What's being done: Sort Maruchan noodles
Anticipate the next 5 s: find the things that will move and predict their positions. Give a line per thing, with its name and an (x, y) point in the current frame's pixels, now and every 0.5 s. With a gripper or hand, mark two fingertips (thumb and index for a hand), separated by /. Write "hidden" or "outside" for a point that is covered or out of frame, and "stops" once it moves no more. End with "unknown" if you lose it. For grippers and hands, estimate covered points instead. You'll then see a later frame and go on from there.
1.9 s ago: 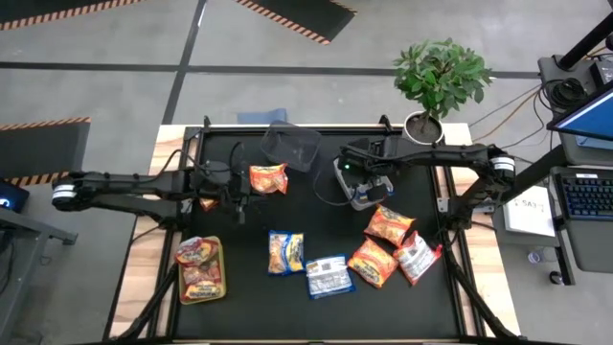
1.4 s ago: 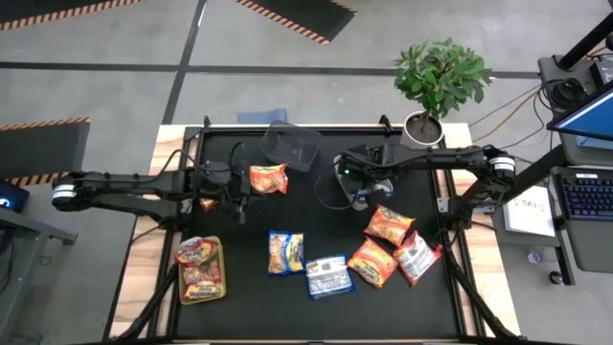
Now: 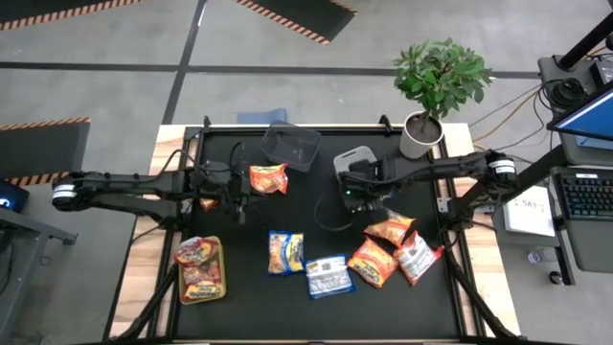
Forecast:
orange noodle packet: (268, 178) (268, 178) (268, 178) (268, 178) (268, 178) (269, 180) (270, 183) (270, 187) (270, 189) stops
left gripper: (267, 198)/(267, 196) (268, 198)/(268, 196) (268, 198)/(268, 196) (269, 197)/(269, 195) (270, 196)/(271, 183) (268, 194)/(269, 174) (268, 193)/(268, 178) (265, 190)/(265, 182) (264, 189)/(264, 185) stops
right gripper: (350, 200)/(348, 194) (348, 203)/(346, 196) (346, 205)/(344, 199) (341, 225)/(340, 219) (325, 215)/(324, 208) (301, 194)/(299, 183) (291, 185)/(287, 175) (285, 183)/(281, 172) (285, 185)/(280, 173) stops

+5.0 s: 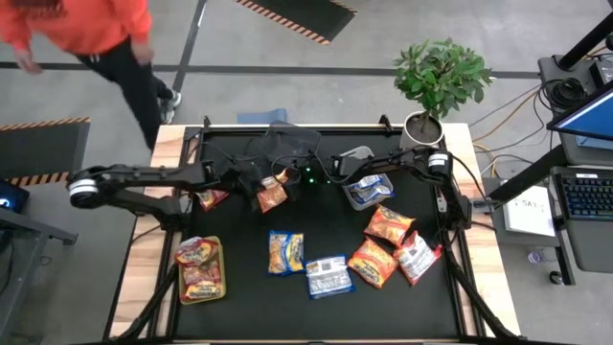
orange noodle packet: (271, 193) (271, 193) (275, 191) (274, 191) (275, 191) (277, 192) (279, 193) (283, 173) (288, 154) (291, 143) (291, 143)
left gripper: (266, 191)/(266, 187) (265, 195)/(265, 191) (270, 196)/(270, 192) (270, 196)/(270, 192) (267, 193)/(267, 189) (263, 186)/(263, 182) (259, 179)/(259, 175) (261, 177)/(261, 173) (263, 175)/(263, 171) (269, 167)/(268, 160) (280, 154)/(278, 142)
right gripper: (286, 190)/(282, 173) (286, 190)/(283, 174) (285, 195)/(285, 179) (283, 193)/(283, 185) (283, 192)/(282, 187) (285, 190)/(284, 186) (287, 189)/(286, 185) (290, 173)/(289, 169) (294, 159)/(293, 154) (298, 155)/(297, 145) (303, 160)/(301, 143)
hand on the right: (137, 60)/(143, 65) (115, 156)/(124, 159) (69, 232)/(80, 231) outside outside outside outside outside outside outside outside

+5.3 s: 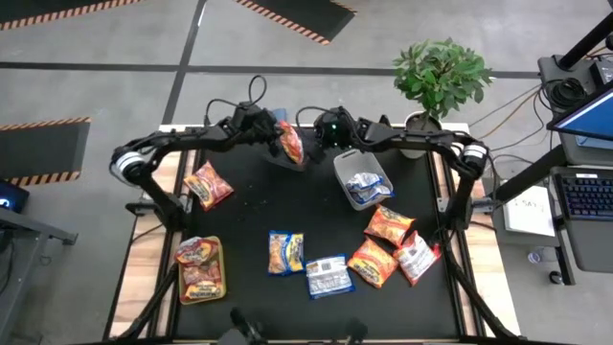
orange noodle packet: (291, 143) (291, 143) (292, 144) (295, 145) (297, 145) (298, 145) (299, 145) (305, 150) stops
left gripper: (284, 151)/(284, 138) (286, 151)/(284, 135) (289, 150)/(288, 135) (291, 149)/(291, 134) (290, 149)/(291, 136) (289, 149)/(290, 138) (291, 151)/(292, 141) (298, 155)/(299, 149) stops
right gripper: (306, 158)/(302, 140) (305, 156)/(301, 139) (305, 156)/(302, 140) (305, 156)/(303, 140) (310, 156)/(304, 136) (315, 156)/(305, 132) (315, 157)/(305, 132) (316, 157)/(306, 132) (325, 156)/(314, 132) (321, 159)/(312, 132) (319, 156)/(311, 133)

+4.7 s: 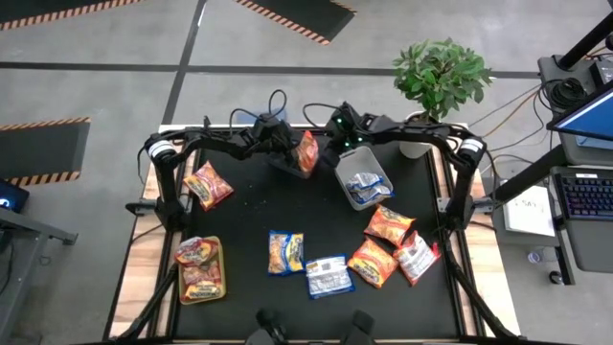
left gripper: (298, 157)/(299, 150) (298, 158)/(299, 151) (301, 157)/(303, 149) (293, 169)/(294, 161) (284, 180)/(286, 173) (277, 196)/(278, 190) (275, 229)/(276, 222) (273, 256)/(274, 248) (275, 257)/(275, 250) (279, 261)/(277, 253) (282, 268)/(280, 262)
right gripper: (319, 160)/(311, 132) (319, 153)/(311, 133) (318, 152)/(311, 134) (316, 160)/(311, 143) (313, 167)/(310, 152) (310, 181)/(308, 167) (303, 221)/(301, 206) (298, 253)/(295, 237) (297, 252)/(293, 237) (297, 253)/(290, 237) (297, 254)/(285, 240)

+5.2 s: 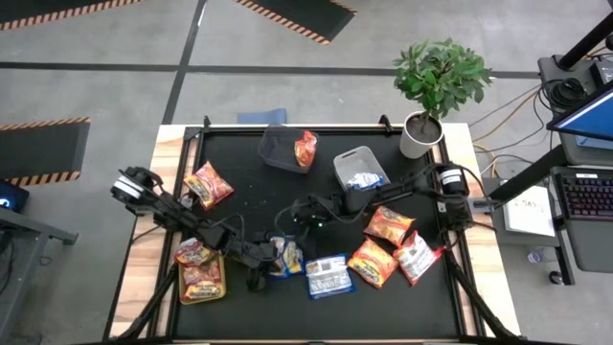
blue and yellow noodle packet: (286, 256) (286, 258) (286, 259) (285, 257) (284, 253) (290, 221) (319, 192) (348, 172) (353, 173) (355, 177) (357, 179)
left gripper: (283, 270)/(282, 265) (282, 271)/(281, 267) (282, 271)/(281, 267) (278, 268)/(277, 264) (272, 263)/(272, 258) (264, 250)/(264, 246) (258, 239)/(258, 235) (253, 230)/(253, 226) stops
right gripper: (297, 254)/(283, 241) (295, 256)/(284, 248) (293, 257)/(286, 253) (290, 254)/(285, 250) (287, 248)/(283, 245) (294, 219)/(290, 215) (322, 194)/(318, 190) (349, 175)/(345, 171) (355, 174)/(350, 170) (359, 177)/(352, 171) (361, 179)/(351, 170)

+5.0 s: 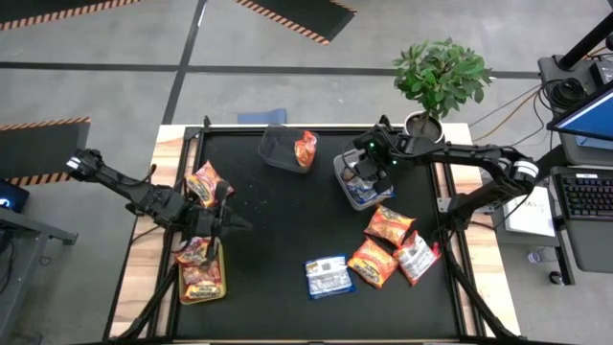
red noodle packet: (208, 186) (208, 186) (208, 186) (208, 186) (208, 186) (207, 186) (210, 188) (232, 199) (236, 205) (261, 214) (291, 222)
left gripper: (253, 228)/(253, 224) (254, 226)/(254, 222) (254, 226)/(254, 222) (254, 203)/(253, 199) (247, 187)/(244, 180) (237, 183)/(232, 175) (229, 192)/(223, 187) (240, 198)/(234, 195) (243, 200)/(238, 197) (259, 212)/(258, 202) (279, 225)/(284, 207)
right gripper: (361, 179)/(351, 170) (364, 180)/(352, 168) (365, 180)/(352, 168) (365, 177)/(353, 165) (355, 183)/(347, 173) (344, 187)/(340, 178) (339, 185)/(337, 176) stops

